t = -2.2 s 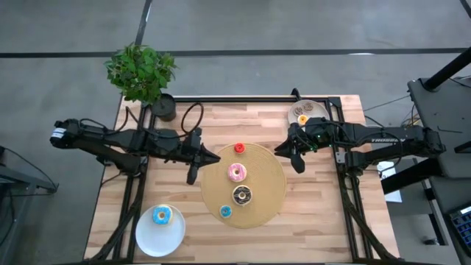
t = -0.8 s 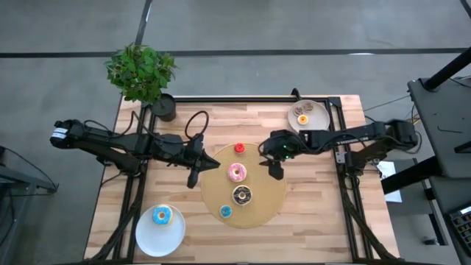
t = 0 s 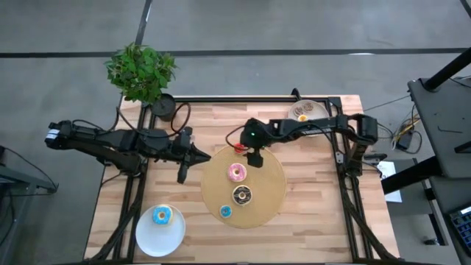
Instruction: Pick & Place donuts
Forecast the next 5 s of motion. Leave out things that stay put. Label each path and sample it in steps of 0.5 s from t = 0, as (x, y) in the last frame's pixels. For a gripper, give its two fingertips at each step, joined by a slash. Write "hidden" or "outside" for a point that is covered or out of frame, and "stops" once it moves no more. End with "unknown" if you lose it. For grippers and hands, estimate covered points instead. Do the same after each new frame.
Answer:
small red donut: (239, 148) (239, 148) (239, 148) (239, 148) (239, 148) (239, 148) (239, 148) (239, 148) (239, 147) (240, 144) (245, 138)
robot's right gripper: (243, 155)/(244, 143) (238, 154)/(238, 142) (237, 151)/(237, 139) (239, 153)/(239, 141) (240, 154)/(240, 143) (240, 154)/(240, 143) (240, 153)/(240, 145) (240, 153)/(240, 146) (240, 152)/(240, 146) (240, 149)/(240, 142) (247, 144)/(247, 137)

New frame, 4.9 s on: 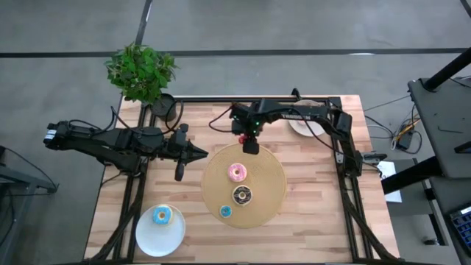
small red donut: (244, 139) (254, 132) (266, 121) (286, 115) (299, 110) hidden hidden hidden hidden hidden hidden
robot's right gripper: (245, 145)/(245, 137) (252, 139)/(252, 132) (266, 128)/(268, 120) (285, 121)/(288, 114) (296, 116)/(302, 110) (302, 114)/(309, 110) (305, 117)/(313, 114) (309, 115)/(316, 112) (308, 117)/(316, 115) (308, 119)/(316, 117) (310, 126)/(317, 123)

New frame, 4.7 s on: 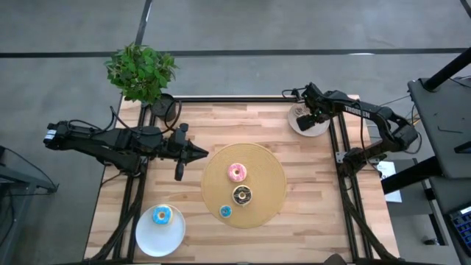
robot's left gripper: (208, 153)/(208, 153) (208, 153)/(208, 153) (208, 153)/(208, 153) (208, 153)/(208, 153) (208, 153)/(208, 153) (208, 153)/(208, 153) (208, 153)/(208, 153) (208, 153)/(208, 153) (208, 153)/(208, 154) (211, 151)/(211, 160) (218, 156)/(217, 166)
robot's right gripper: (309, 123)/(316, 120) (311, 128)/(317, 125) (311, 131)/(318, 127) (310, 131)/(318, 128) (309, 132)/(319, 127) (298, 120)/(308, 116) (291, 124)/(299, 118) (276, 140)/(279, 131) (271, 151)/(274, 142) (272, 151)/(275, 143) (278, 145)/(280, 136)

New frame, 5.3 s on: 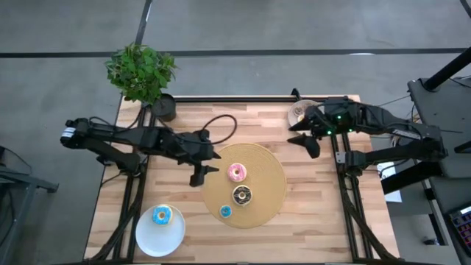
robot's left gripper: (220, 158)/(220, 168) (226, 159)/(226, 169) (227, 158)/(227, 167) (230, 165)/(229, 174) (235, 168)/(233, 176) (234, 171)/(231, 179) (233, 174)/(230, 181) stops
robot's right gripper: (287, 141)/(288, 131) (299, 144)/(299, 133) (307, 148)/(306, 141) (310, 146)/(310, 146) (312, 146)/(312, 146) (312, 145)/(312, 145) (312, 145)/(312, 145) (310, 148)/(310, 148) stops

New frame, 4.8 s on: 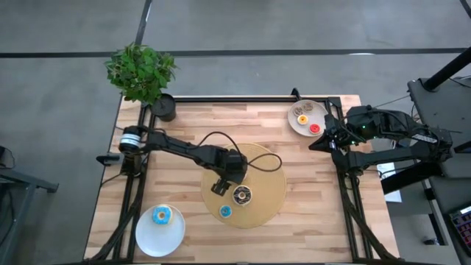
robot's left gripper: (236, 174)/(231, 183) (235, 173)/(231, 183) (235, 175)/(232, 181) (235, 175)/(232, 181) (236, 174)/(233, 180) (235, 175)/(232, 181) (234, 175)/(231, 182) (233, 176)/(231, 182) (232, 175)/(229, 180) (231, 173)/(228, 178) (218, 185)/(215, 191)

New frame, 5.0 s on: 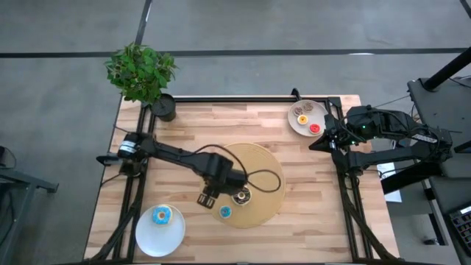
robot's left gripper: (218, 185)/(215, 191) (206, 199)/(204, 205) (190, 217)/(188, 224) (172, 234)/(171, 242) (165, 246)/(165, 254) (162, 246)/(163, 253) (152, 245)/(153, 252) (148, 244)/(149, 251) (147, 239)/(148, 246) (147, 239)/(148, 246) (145, 239)/(146, 249)

